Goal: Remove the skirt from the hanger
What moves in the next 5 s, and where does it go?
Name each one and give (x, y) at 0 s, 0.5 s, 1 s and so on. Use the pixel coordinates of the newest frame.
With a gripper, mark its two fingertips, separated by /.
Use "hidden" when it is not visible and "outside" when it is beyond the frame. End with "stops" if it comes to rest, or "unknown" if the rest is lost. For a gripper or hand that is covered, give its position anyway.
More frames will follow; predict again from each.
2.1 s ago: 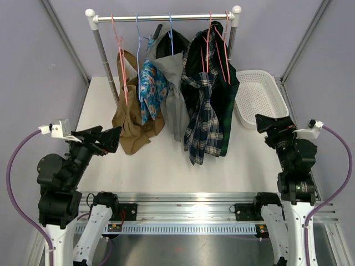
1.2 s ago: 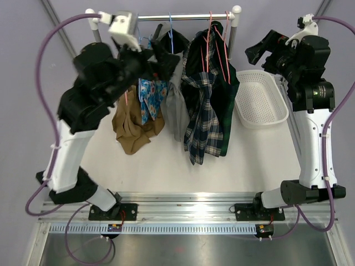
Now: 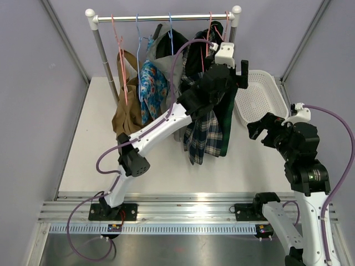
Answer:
dark green plaid skirt: (223, 89) (220, 90) (216, 90) (211, 94) (213, 95) (214, 94) (215, 90) (214, 100) (217, 103) (244, 96) (269, 83)
navy and white plaid skirt: (202, 99) (194, 98) (193, 99) (186, 100) (186, 100) (187, 100) (187, 100) (185, 100) (193, 99) (201, 98) (205, 98)
pink wire hanger: (223, 51) (222, 52) (219, 50) (215, 44) (217, 43) (217, 43) (217, 46) (216, 56) (220, 91) (220, 109) (207, 119)
pink wire hanger: (206, 51) (203, 51) (202, 51) (199, 51) (199, 51) (199, 51) (199, 51) (199, 51) (202, 51) (205, 51) (206, 51)
robot's left gripper: (223, 69)/(246, 71) (217, 62)/(230, 62) (223, 61)/(224, 61) (213, 57)/(213, 57) (216, 50)/(216, 50) (218, 50)/(218, 50) (220, 46)/(220, 46) (214, 45)/(214, 45) (215, 86)/(215, 86) (199, 120)/(200, 120) (190, 129)/(190, 129)
robot's right gripper: (249, 124)/(268, 130) (246, 131)/(265, 137) (243, 131)/(261, 136) (233, 102)/(249, 102) (199, 108)/(217, 103) (201, 107)/(217, 105) (202, 116)/(202, 116) (208, 134)/(209, 134) (230, 101)/(230, 101) (273, 73)/(273, 73) (310, 22)/(310, 22)

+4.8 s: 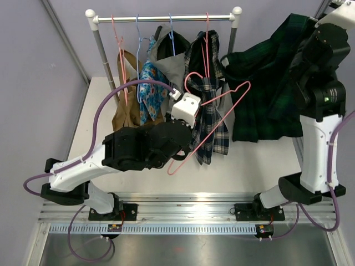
dark green plaid skirt: (268, 86) (270, 76) (260, 96) stops
pink wire hanger: (209, 119) (205, 119) (202, 98) (203, 66) (213, 47) (221, 49) (224, 58) (225, 61) stops
robot's left gripper: (192, 128)/(192, 128) (190, 128)/(190, 128) (191, 106)/(191, 106) (188, 78)/(189, 78) (209, 57)/(209, 57) (226, 48)/(226, 48) (230, 53)/(230, 53) (221, 66)/(230, 64) (211, 53)/(229, 52) (190, 46)/(204, 46) (202, 57)/(210, 58)
robot's right gripper: (315, 31)/(315, 31) (288, 24)/(288, 24) (251, 88)/(268, 95) (260, 90)/(278, 101) (254, 101)/(271, 111) (253, 106)/(270, 115) (250, 110)/(266, 119) (249, 112)/(266, 121) (248, 114)/(264, 122) (248, 115)/(264, 124) (247, 117)/(264, 126)

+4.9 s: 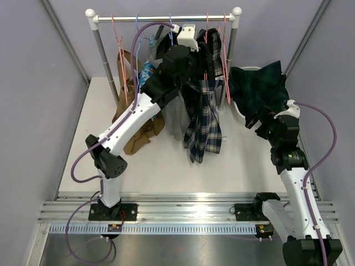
navy and white plaid skirt: (204, 96) (202, 93) (198, 87) (194, 82) (195, 83) (194, 86) (200, 95) (199, 107) (204, 128) (216, 152) (222, 154)
gray skirt: (172, 81) (170, 80) (166, 82) (162, 84) (162, 84) (162, 84) (163, 83) (165, 82) (171, 83) (177, 84) (175, 83)
blue floral skirt: (151, 85) (150, 85) (148, 85) (145, 85) (145, 85) (145, 85) hidden (144, 86) hidden (149, 84) (149, 84)
pink wire hanger: (225, 61) (221, 60) (219, 60) (220, 61) (222, 61) (219, 61) (222, 60) (222, 59) (223, 61) (222, 59) (218, 59)
pink wire hanger: (206, 51) (202, 52) (195, 48) (189, 42) (189, 43) (190, 49) (192, 61) (175, 75) (168, 85) (182, 65) (196, 56)
blue wire hanger: (172, 51) (171, 51) (168, 51) (164, 51) (164, 51) (164, 51) (163, 51) (164, 51) (168, 51) stops
robot's left gripper: (200, 57)/(211, 57) (207, 64)/(209, 64) (199, 62)/(200, 62) (192, 53)/(192, 53) (193, 53)/(193, 53) (194, 53)/(194, 53) (199, 58)/(199, 58) (183, 77)/(183, 77) (171, 110)/(171, 110) (185, 66)/(185, 66) (202, 58)/(202, 58)
robot's right gripper: (247, 117)/(264, 126) (247, 118)/(264, 126) (244, 114)/(260, 121) (206, 101)/(223, 97) (176, 121)/(195, 114) (184, 120)/(184, 120) (194, 138)/(194, 138) (190, 130)/(190, 130) (205, 114)/(205, 114) (234, 139)/(234, 139) (242, 142)/(242, 142)

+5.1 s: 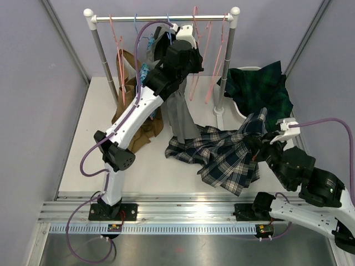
navy and white plaid skirt: (223, 153) (279, 110) (285, 82) (272, 70) (263, 68) (261, 78) stops
gray skirt: (174, 83) (169, 82) (166, 82) (166, 82) (166, 82) (169, 82) (170, 82) (172, 81) (174, 81) (169, 79) (173, 83)
blue wire hanger: (170, 51) (168, 51) (166, 51) (166, 51) (166, 51) (166, 51) (168, 51) (169, 51) (171, 51) (168, 41) (171, 42)
robot's left gripper: (202, 60)/(202, 60) (186, 76)/(204, 76) (173, 90)/(193, 93) (172, 105)/(191, 110) (176, 103)/(196, 109) (164, 72)/(188, 79) (160, 47)/(183, 49) (162, 41)/(173, 42) (173, 45)/(173, 45) (169, 35)/(169, 35) (173, 33)/(173, 33)
robot's right gripper: (248, 136)/(248, 136) (297, 68)/(297, 68) outside (310, 0)/(310, 0) (244, 70)/(257, 73) (247, 88)/(264, 95) (243, 106)/(259, 111) (240, 108)/(255, 112) (240, 108)/(255, 113) (239, 93)/(255, 97) (180, 101)/(197, 93)

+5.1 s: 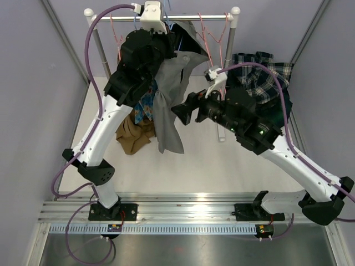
gray skirt: (174, 83) (176, 85) (172, 94) (169, 105) (171, 125) (180, 129) (191, 153) (240, 135) (264, 107) (254, 111) (247, 120)
blue floral skirt: (148, 86) (149, 86) (148, 86) (148, 86) (149, 84) (152, 86) stops
pink wire hanger: (218, 59) (223, 58) (221, 58) (218, 59) (225, 57) stops
pink wire hanger: (206, 59) (204, 59) (200, 58) (197, 57) (202, 54) (201, 57) (197, 57) (200, 57) (198, 57) (202, 58) (202, 56)
blue wire hanger: (172, 42) (174, 45) (171, 51) (168, 57) (161, 62) (158, 106) (139, 137) (140, 134) (141, 127) (152, 99) (166, 63)
robot's left gripper: (173, 34)/(173, 34) (175, 37)/(175, 37) (175, 38)/(175, 38) (171, 39)/(171, 39) (165, 47)/(165, 47) (173, 84)/(173, 84) (150, 120)/(150, 120) (149, 115)/(149, 115) (149, 113)/(149, 113) (163, 88)/(163, 88) (172, 44)/(172, 44)
robot's right gripper: (174, 106)/(191, 98) (162, 118)/(169, 114) (156, 138)/(156, 138) (157, 172)/(157, 172) (159, 188)/(159, 188) (170, 153)/(170, 153) (201, 134)/(201, 134) (266, 88)/(266, 88) (301, 22)/(301, 22) (265, 50)/(279, 55) (246, 97)/(263, 105)

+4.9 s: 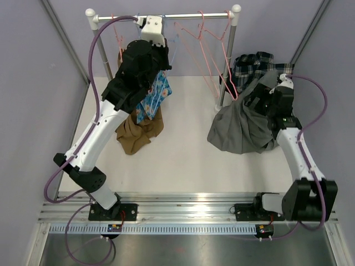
gray skirt: (247, 120) (247, 120) (247, 120) (247, 120) (247, 120) (247, 120) (247, 120) (249, 118) (255, 114) stops
blue floral skirt: (153, 84) (154, 83) (154, 83) (153, 83) (153, 83) (155, 83) (155, 83) (154, 77) (152, 80) (145, 83) (143, 84)
pink wire hanger: (223, 57) (224, 57) (223, 57) (219, 57) (216, 57) (217, 56) (217, 55) (216, 56) (220, 56) (221, 57) (222, 58)
pink wire hanger: (200, 56) (213, 55) (194, 54) (194, 54) (200, 55) (199, 55) (199, 55) (200, 55) (204, 57) stops
blue wire hanger: (163, 65) (183, 48) (185, 55) (186, 53) (186, 51) (185, 52) (185, 53) (186, 54) (188, 55) stops
blue wire hanger: (141, 57) (141, 57) (141, 57) (141, 57) (141, 57) (143, 57) (145, 56) (141, 50) (138, 52) (133, 53) (132, 54)
robot's left gripper: (168, 49)/(168, 49) (191, 29)/(191, 29) (190, 42)/(192, 42) (143, 26)/(159, 28) (138, 45)/(152, 45) (138, 46)/(148, 47) (149, 51)/(149, 51) (139, 36)/(139, 36) (140, 40)/(140, 40) (137, 45)/(137, 45) (136, 47)/(136, 47)
robot's right gripper: (246, 98)/(263, 106) (234, 103)/(251, 108) (231, 105)/(248, 110) (234, 108)/(251, 113) (237, 112)/(255, 117) (237, 113)/(255, 118) (238, 113)/(257, 118) (215, 89)/(234, 83) (153, 118)/(172, 103) (141, 121)/(161, 107) (137, 121)/(157, 108)

